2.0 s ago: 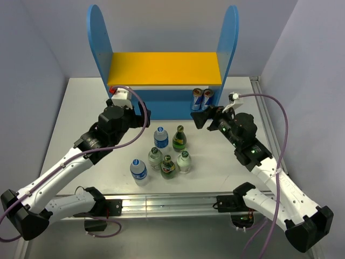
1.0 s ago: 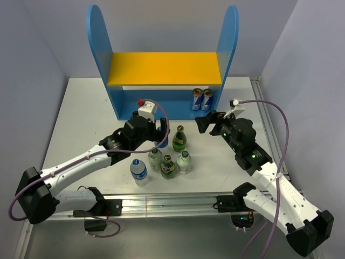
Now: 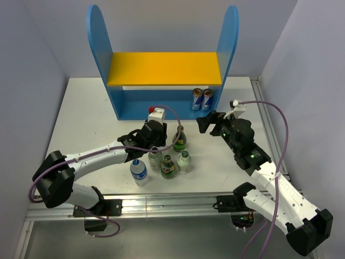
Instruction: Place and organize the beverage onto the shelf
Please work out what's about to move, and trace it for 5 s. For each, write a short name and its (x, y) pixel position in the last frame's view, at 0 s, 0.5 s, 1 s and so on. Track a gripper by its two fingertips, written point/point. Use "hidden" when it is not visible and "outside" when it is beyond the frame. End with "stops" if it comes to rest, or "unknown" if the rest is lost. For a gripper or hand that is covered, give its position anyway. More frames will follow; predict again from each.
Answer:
blue-label plastic bottle: (160, 140) (153, 114) (137, 57) (117, 51) (115, 48) stops
robot's left gripper: (157, 135)/(165, 136) (154, 107)/(166, 110) (135, 52)/(151, 54) (111, 51)/(124, 50) (105, 46)/(126, 44) (104, 41)/(126, 38) (101, 54)/(125, 51) (118, 132)/(140, 130) (136, 166)/(155, 168) (132, 173)/(151, 172) (131, 174)/(149, 172)

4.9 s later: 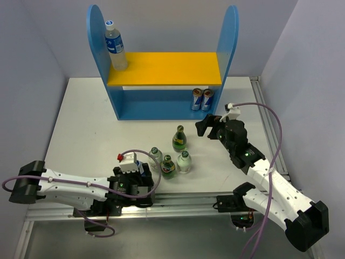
blue-label plastic bottle: (139, 173) hidden (129, 104) (123, 72) (128, 59) (132, 46) stops
robot's left gripper: (131, 175)/(150, 172) (129, 168)/(142, 166) (122, 102)/(138, 100) (128, 51)/(143, 51) (127, 56)/(140, 56) (124, 53)/(141, 52) (124, 53)/(143, 51) (124, 96)/(145, 98) (132, 144)/(150, 147) (139, 157)/(157, 159) (141, 162)/(158, 164)
robot's right gripper: (197, 123)/(213, 124) (196, 125)/(212, 125) (196, 124)/(212, 125) (197, 124)/(213, 125) (197, 124)/(213, 125) (198, 124)/(214, 125) (198, 124)/(214, 124) (198, 124)/(214, 125) (186, 142)/(203, 140) (180, 164)/(197, 162) (176, 164)/(194, 162)

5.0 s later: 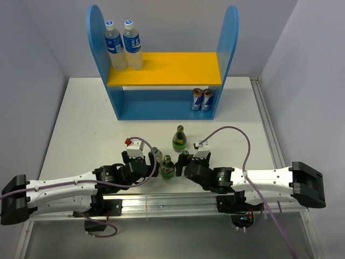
clear glass bottle: (185, 162) (191, 158) (197, 148) (200, 111) (207, 75) (210, 63) (207, 59) stops
green glass bottle with red emblem: (168, 167) (168, 167) (169, 168) (171, 168) (172, 168) (172, 168) (172, 168) (172, 168) (173, 168) (178, 167) (178, 167)
robot's left gripper: (141, 162)/(159, 164) (143, 161)/(160, 162) (144, 162)/(161, 163) (146, 162)/(163, 163) (146, 161)/(163, 163) (147, 161)/(164, 162) (147, 161)/(164, 162) (147, 161)/(164, 162) (147, 161)/(164, 162) (150, 156)/(167, 157) (151, 153)/(165, 155)
robot's right gripper: (176, 163)/(194, 162) (179, 155)/(192, 155) (184, 144)/(200, 144) (187, 105)/(205, 105) (200, 71)/(217, 74) (201, 60)/(217, 63) (198, 54)/(213, 58) (193, 65)/(212, 69) (194, 74)/(213, 78) (186, 111)/(205, 112) (196, 135)/(213, 133)

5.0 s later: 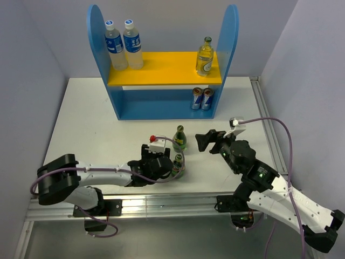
clear glass bottle: hidden hidden (168, 64) (182, 60) (187, 60) stops
robot's left gripper: (151, 152)/(165, 154) (157, 89)/(173, 92) (165, 63)/(179, 67) (181, 60)/(194, 65) (186, 59)/(199, 64) (185, 63)/(200, 69) (173, 69)/(189, 76) (147, 130)/(164, 139) (153, 166)/(168, 175) (158, 166)/(173, 175) (169, 159)/(184, 167)

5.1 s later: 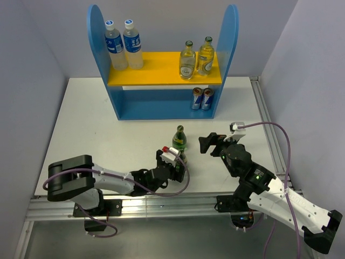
green glass bottle with red emblem: (180, 162) hidden hidden hidden hidden hidden hidden (134, 100) stops
robot's left gripper: (172, 158)/(187, 167) (177, 153)/(189, 160) (162, 153)/(175, 158) (133, 127)/(147, 127) (128, 108)/(141, 107) (130, 100)/(142, 99) (126, 103)/(142, 101) (126, 109)/(144, 108) (144, 140)/(161, 146) (164, 146)/(178, 155) (175, 137)/(190, 144)

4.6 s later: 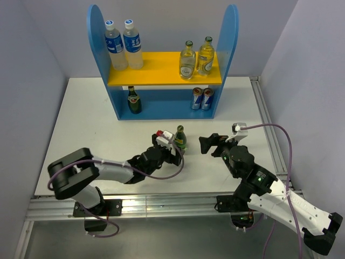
green glass bottle with yellow label: (180, 139) hidden hidden hidden hidden hidden hidden (147, 101) stops
robot's left gripper: (169, 143)/(184, 151) (175, 135)/(190, 142) (177, 130)/(189, 134) (157, 118)/(169, 120) (148, 104)/(160, 105) (144, 100)/(156, 100) (140, 99)/(156, 99) (139, 104)/(155, 104) (138, 118)/(155, 118) (126, 117)/(147, 116) (109, 114)/(132, 111)
robot's right gripper: (200, 137)/(217, 137) (200, 137)/(217, 137) (200, 138)/(217, 137) (199, 138)/(217, 137) (199, 138)/(217, 137) (199, 138)/(216, 138) (199, 138)/(216, 138) (200, 137)/(218, 137) (201, 137)/(218, 137) (202, 120)/(220, 122) (221, 107)/(240, 109)

